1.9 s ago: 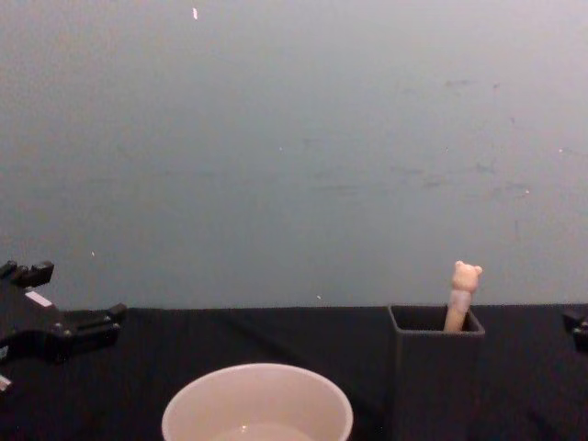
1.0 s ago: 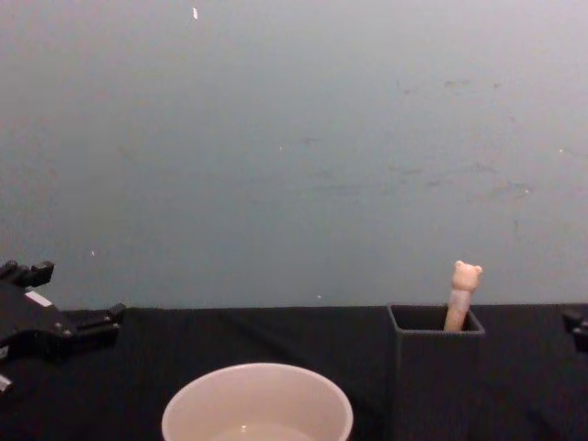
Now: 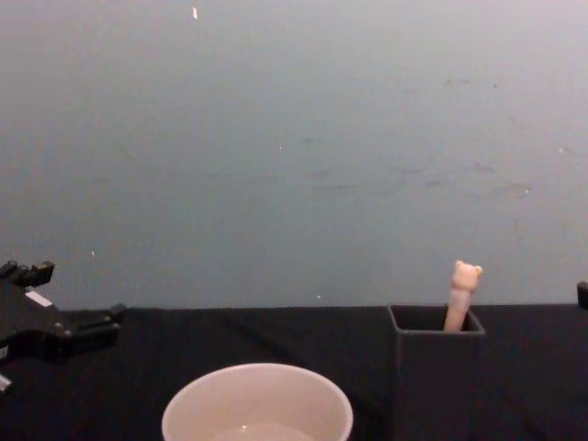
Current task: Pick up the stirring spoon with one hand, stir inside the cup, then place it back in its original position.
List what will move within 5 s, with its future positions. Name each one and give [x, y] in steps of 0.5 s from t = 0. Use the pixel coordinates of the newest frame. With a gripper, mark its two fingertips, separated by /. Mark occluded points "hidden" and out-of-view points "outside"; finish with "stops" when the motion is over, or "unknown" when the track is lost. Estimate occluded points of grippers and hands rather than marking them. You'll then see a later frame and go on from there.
metal spoon with pink bear handle: [450, 345] [450, 345] [450, 345] [450, 345] [450, 345] [450, 345] [450, 345] [450, 345] [453, 345] [455, 342] [446, 329]
robot's right gripper: outside [552, 291]/outside [501, 288]/[558, 251] [466, 287]/[521, 258] [452, 293]/[506, 270] [448, 294]/[501, 273] [448, 295]/[501, 273] [456, 289]/[490, 276] [470, 285]/[483, 280] [471, 285]/[483, 280] [461, 278]/[473, 273]

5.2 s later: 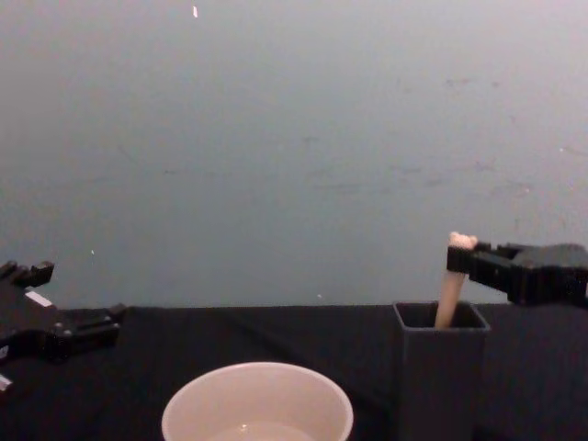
metal spoon with pink bear handle: [443, 323] [458, 256] [458, 170] [375, 186] [314, 250] [284, 307] [253, 363] [236, 371] [255, 354] [291, 350] [281, 360]
robot's right gripper: [457, 258]/[469, 254] [482, 179]/[495, 177] [492, 88]/[504, 89] [404, 103]/[417, 103] [331, 163]/[344, 158] [299, 251]/[312, 241] [259, 300]/[272, 287] [224, 298]/[239, 286] [250, 272]/[264, 263] [289, 270]/[302, 260] [305, 288]/[317, 276]

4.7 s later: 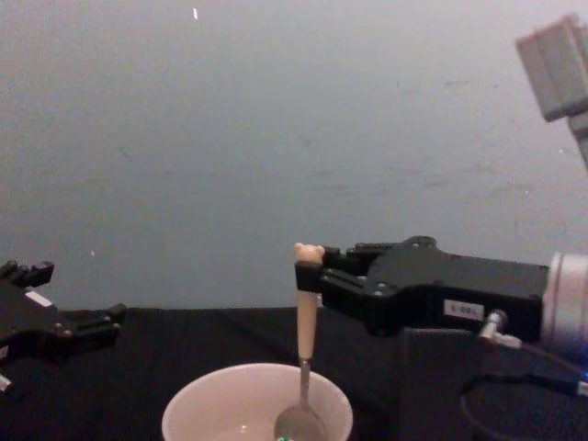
metal spoon with pink bear handle: [305, 351] [266, 367] [236, 372] [252, 338] [287, 349] [267, 373] [260, 374] [279, 361] [298, 348] [290, 346] [299, 302]
robot's right gripper: [305, 273]/[318, 262] [286, 299]/[298, 286] [226, 290]/[241, 278] [249, 257]/[263, 248] [292, 265]/[305, 256] [271, 294]/[285, 282] [226, 287]/[241, 276] [261, 257]/[275, 248] [296, 261]/[309, 251] [289, 267]/[302, 258] [304, 217]/[319, 212]

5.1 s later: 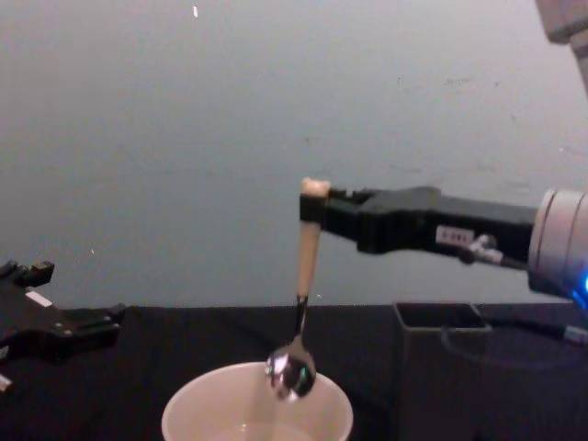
metal spoon with pink bear handle: [302, 291] [371, 185] [448, 173] [459, 224] [454, 279] [451, 322] [452, 340] stops
robot's right gripper: [313, 200]/[327, 196] [403, 97]/[416, 98] [488, 84]/[500, 85] [479, 144]/[492, 143] [463, 202]/[476, 199] [461, 258]/[474, 254] [461, 282]/[473, 279] [461, 284]/[473, 281] [458, 284]/[474, 279] [443, 286]/[484, 276] [437, 289]/[493, 274]

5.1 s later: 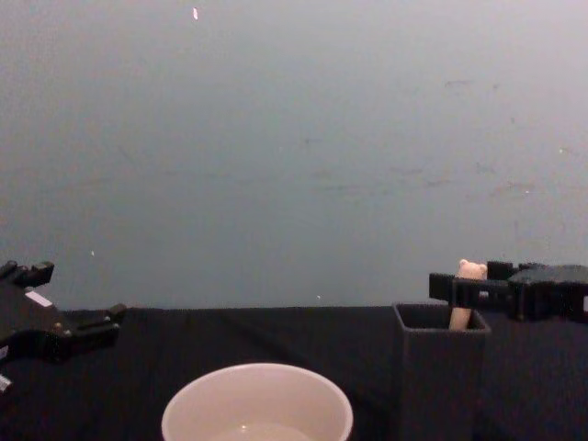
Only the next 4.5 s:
robot's right gripper: [437, 287]/[493, 272] [489, 185]/[562, 178] [546, 296]/outside [550, 333]/outside stops

